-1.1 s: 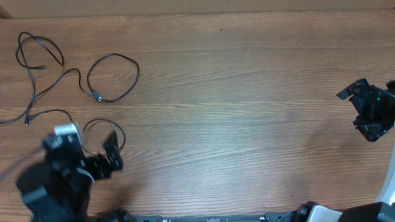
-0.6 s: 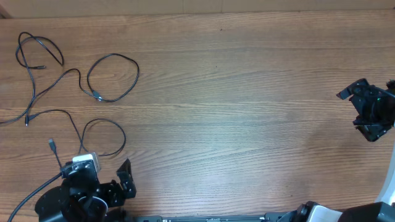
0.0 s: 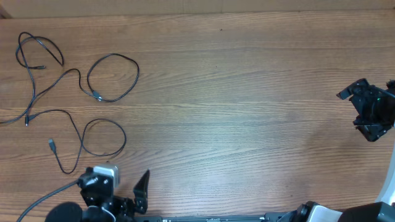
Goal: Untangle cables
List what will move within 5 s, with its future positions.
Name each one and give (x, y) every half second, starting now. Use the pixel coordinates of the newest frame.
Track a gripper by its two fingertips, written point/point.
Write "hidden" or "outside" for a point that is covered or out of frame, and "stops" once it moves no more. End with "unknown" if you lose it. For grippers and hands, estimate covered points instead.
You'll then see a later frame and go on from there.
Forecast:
robot's left gripper: (111, 162)/(148, 170) (118, 134)/(153, 146) (123, 126)/(155, 136) (117, 128)/(149, 133) stops
robot's right gripper: (339, 96)/(358, 125) (339, 96)/(358, 125) (339, 96)/(358, 125) (339, 96)/(358, 125) (339, 96)/(358, 125) (339, 96)/(358, 125) (330, 93)/(351, 120) (309, 108)/(337, 123) (303, 124)/(330, 126) (284, 123)/(308, 120) (282, 124)/(306, 122)

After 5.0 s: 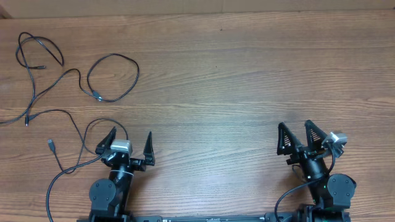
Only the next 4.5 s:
robot's right gripper: (282, 124)/(306, 122) (285, 124)/(311, 124) (284, 125)/(317, 121) (279, 126)/(313, 121) (281, 125)/(315, 121) (286, 123)/(318, 123) (285, 124)/(319, 122) (289, 123)/(322, 122) stops

